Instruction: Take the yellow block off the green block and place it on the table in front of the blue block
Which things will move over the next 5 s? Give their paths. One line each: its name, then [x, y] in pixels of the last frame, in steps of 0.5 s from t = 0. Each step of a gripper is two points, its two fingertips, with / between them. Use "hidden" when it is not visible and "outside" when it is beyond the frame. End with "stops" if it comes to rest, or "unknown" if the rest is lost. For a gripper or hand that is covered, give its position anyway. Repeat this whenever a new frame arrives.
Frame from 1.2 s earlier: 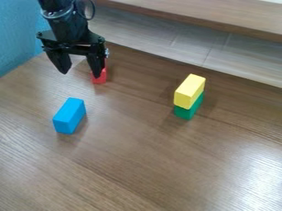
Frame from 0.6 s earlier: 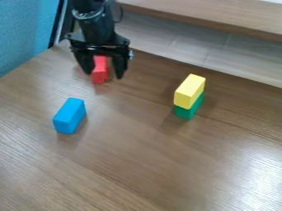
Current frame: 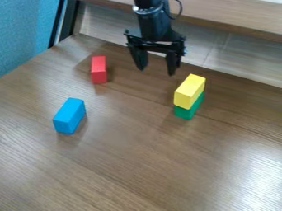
yellow block: [189, 91] [189, 91] [189, 91] [189, 91] [189, 92] [160, 96] [133, 111] [113, 137] [110, 145] stops
black robot gripper: [141, 70]/[171, 75] [168, 78]/[198, 84] [170, 84]/[200, 91] [172, 91]/[201, 99] [177, 93]/[199, 100] [148, 97]/[171, 105] [122, 111]/[144, 121] [101, 137]/[123, 149] [97, 135]/[121, 146] [97, 109]/[126, 117] [100, 68]/[129, 71]

